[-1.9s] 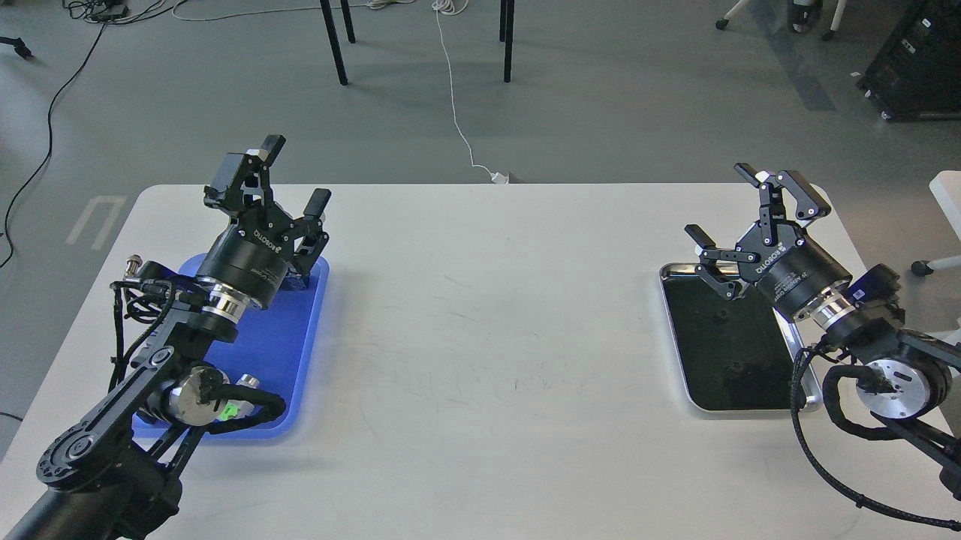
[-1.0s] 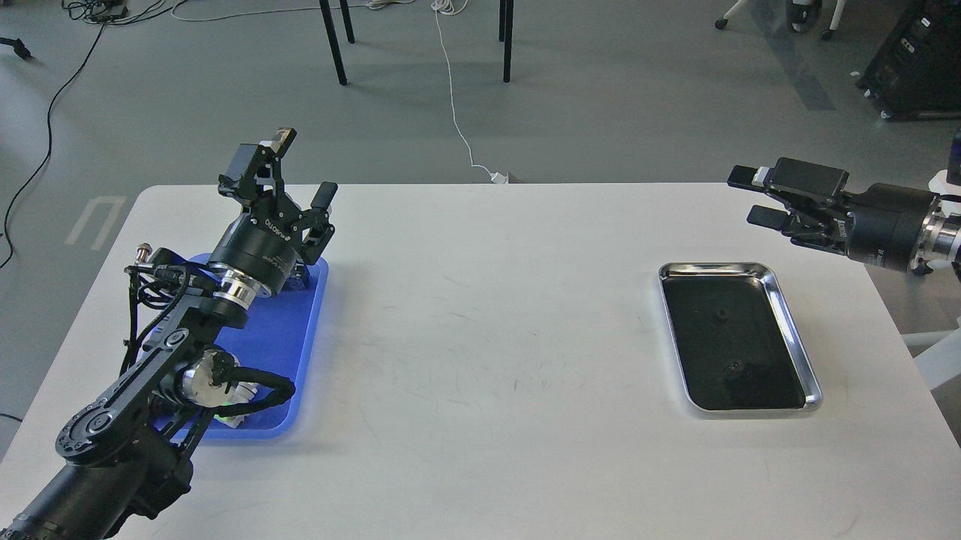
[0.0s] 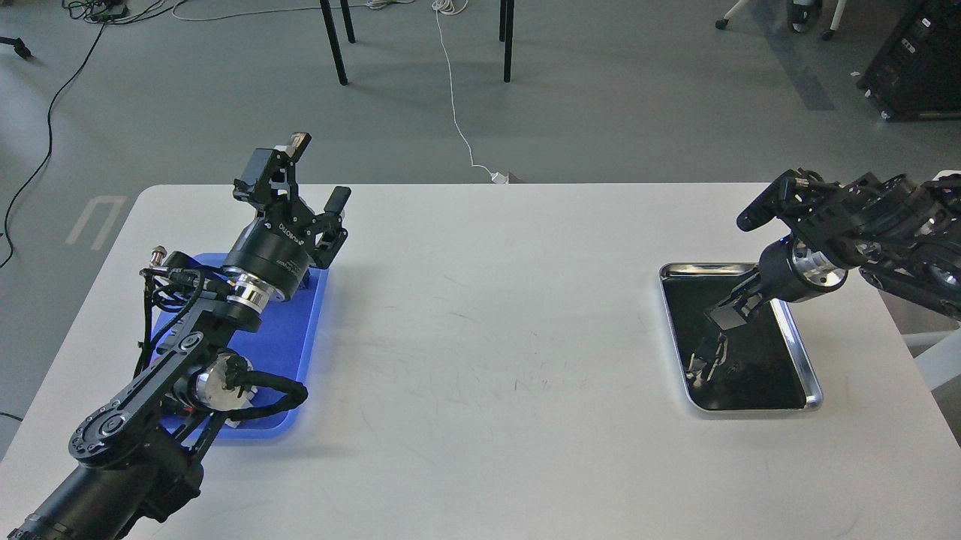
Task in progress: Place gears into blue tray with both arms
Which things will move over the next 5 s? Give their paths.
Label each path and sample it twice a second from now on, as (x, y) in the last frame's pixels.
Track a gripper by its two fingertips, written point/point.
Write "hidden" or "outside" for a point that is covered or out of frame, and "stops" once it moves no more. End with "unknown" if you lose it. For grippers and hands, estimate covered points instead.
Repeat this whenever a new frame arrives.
small black gear: (721, 316) (721, 316) (721, 316) (721, 316) (721, 316) (721, 315) (724, 306) (693, 287) (566, 308) (508, 333) (489, 364)
robot's left gripper: (301, 138)/(342, 187) (297, 138)/(339, 187) (296, 138)/(338, 187) (293, 140)/(335, 188) (293, 139)/(335, 188) (293, 140)/(335, 188) (294, 137)/(337, 186) (294, 135)/(337, 184) (293, 137)/(336, 186) (277, 139)/(321, 187) (279, 139)/(322, 188)
robot's right gripper: (712, 320)/(738, 293) (724, 320)/(749, 295) (724, 324)/(746, 303) (721, 328)/(738, 310) (715, 327)/(729, 312) (718, 321)/(725, 314) (723, 315)/(728, 310) (699, 273)/(705, 267) (515, 311)/(520, 304) (515, 330)/(521, 323) (486, 366)/(493, 360)

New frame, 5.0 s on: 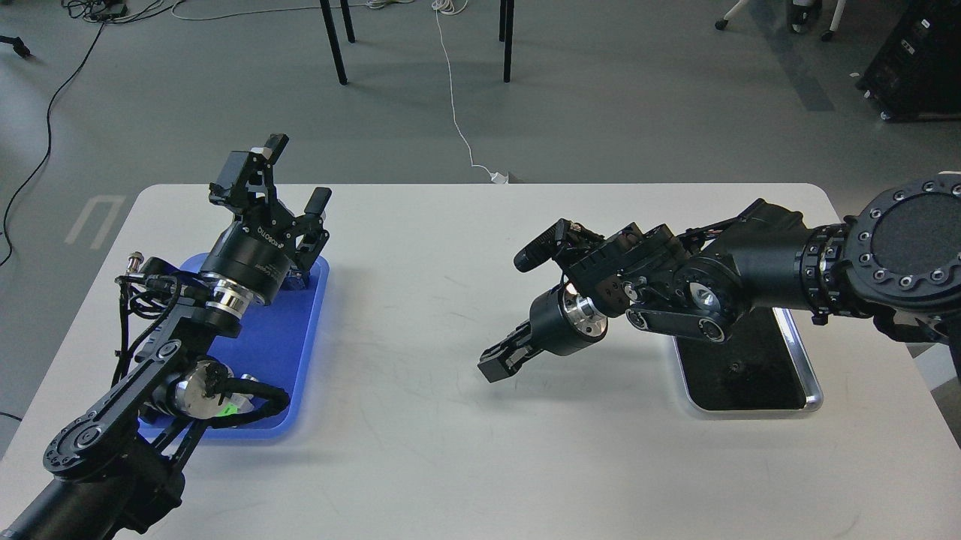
robot's left gripper: (279, 140)/(322, 188) (280, 142)/(323, 190) (279, 142)/(323, 190) (278, 141)/(322, 189) (270, 137)/(319, 183) (478, 231)/(455, 236) (565, 333)/(542, 274) (525, 384)/(507, 338) (501, 379)/(485, 345) (495, 378)/(482, 352) (492, 369)/(488, 360)
robot's right gripper: (486, 366)/(493, 360) (477, 368)/(489, 356) (468, 368)/(497, 340) (462, 248)/(503, 237) (670, 139)/(652, 190) (783, 183)/(730, 232) (791, 201)/(738, 249) (802, 202)/(751, 252) stops

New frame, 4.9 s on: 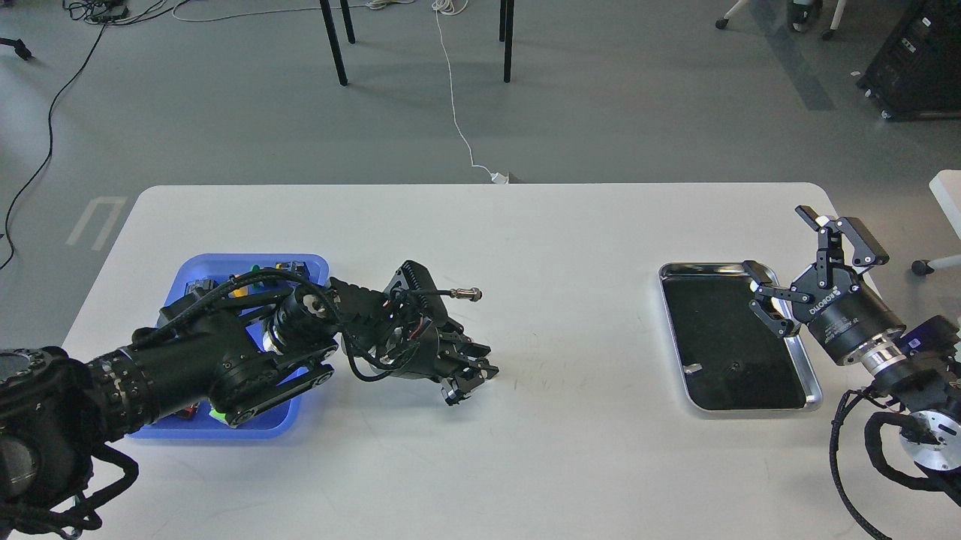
small black gear: (483, 361) (470, 330) (300, 299) (227, 322) (219, 331) (218, 333) hidden hidden hidden hidden hidden
robot's left gripper: (494, 372)/(487, 359) (478, 342)/(473, 333) (301, 305)/(294, 296) (234, 330)/(224, 320) (238, 337)/(205, 304) (368, 222)/(333, 212) (292, 165)/(312, 207) (277, 187)/(310, 232) (286, 187)/(322, 231) stops
robot's right gripper: (800, 209)/(749, 259) (801, 209)/(751, 259) (797, 211)/(747, 261) (796, 209)/(745, 259) (796, 207)/(745, 256) (794, 208)/(743, 258) (765, 218)/(731, 272) (740, 315)/(779, 318) (748, 370)/(788, 337) (741, 380)/(767, 357) (725, 379)/(748, 357)

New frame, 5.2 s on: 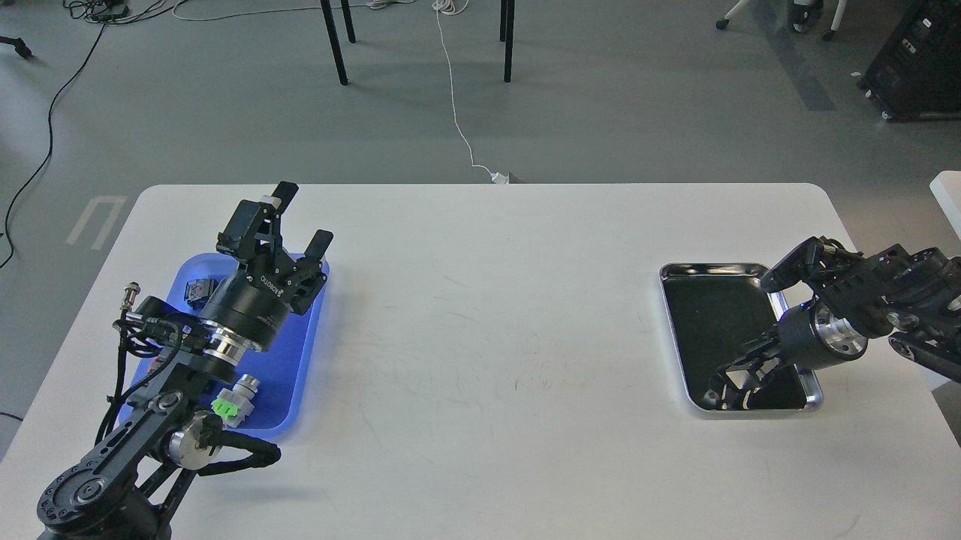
small black gear: (736, 366) (734, 366) (706, 309) (625, 320) (553, 357) (496, 376) (490, 387) stops
robot's left gripper: (288, 187)/(324, 231) (290, 186)/(327, 231) (291, 186)/(328, 231) (295, 186)/(333, 230) (300, 193)/(339, 237) (295, 192)/(335, 235) (292, 191)/(332, 235) (293, 191)/(333, 235) (281, 181)/(326, 223) (323, 190)/(346, 230) (554, 328)/(522, 281)
robot's right gripper: (726, 374)/(744, 357) (735, 369)/(742, 362) (703, 316)/(710, 308) (575, 316)/(580, 308) (535, 367)/(540, 359) (494, 379)/(500, 371) (489, 392)/(498, 379) (492, 384)/(519, 348) (540, 233)/(564, 262) (724, 185)/(680, 236) (769, 207)/(719, 253)

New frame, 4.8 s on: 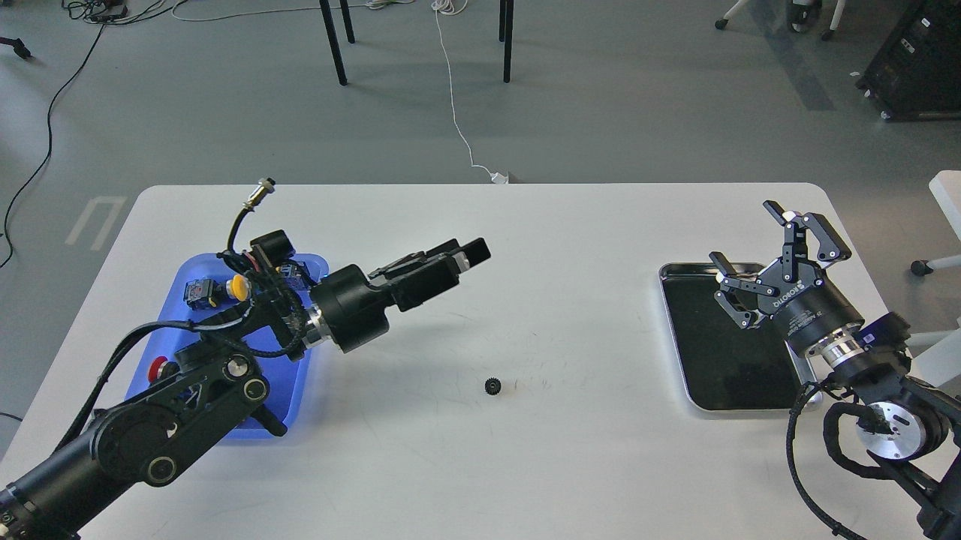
small black gear: (493, 386) (493, 386) (493, 386) (493, 386) (493, 386) (493, 386) (493, 386) (494, 385) (458, 339) (368, 304) (279, 317)
robot's left gripper: (518, 277)/(487, 262) (537, 357)/(518, 295) (517, 392)/(500, 339) (501, 397)/(484, 356) (503, 400)/(488, 363) (507, 402)/(493, 369) (507, 402)/(493, 369) (503, 395)/(497, 382) (504, 387)/(499, 377) (361, 288)/(354, 277) (279, 329)/(270, 319)

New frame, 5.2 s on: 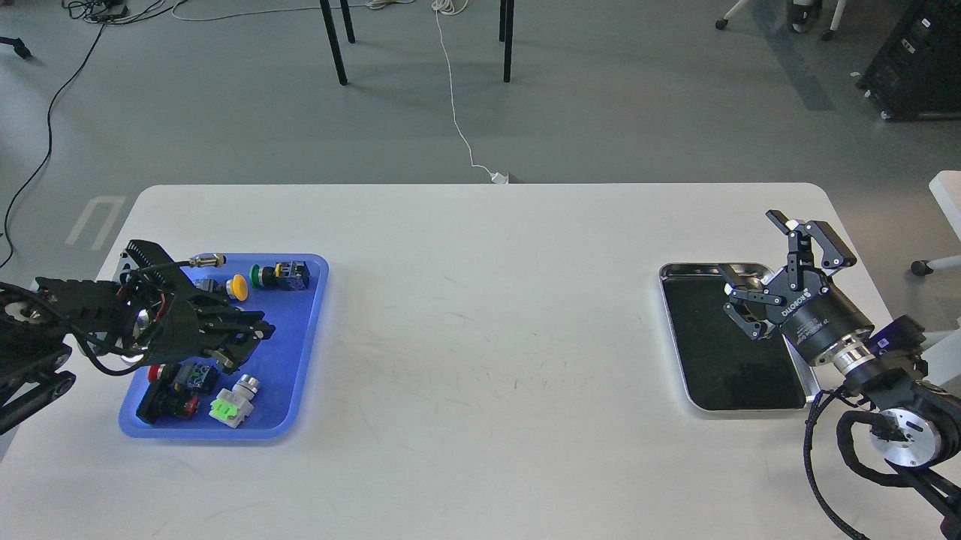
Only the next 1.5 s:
small black gear: (263, 324) (266, 347) stops
robot's left gripper: (272, 333)/(260, 320) (270, 350)/(238, 318) (317, 247)/(276, 219) (274, 156)/(292, 198)

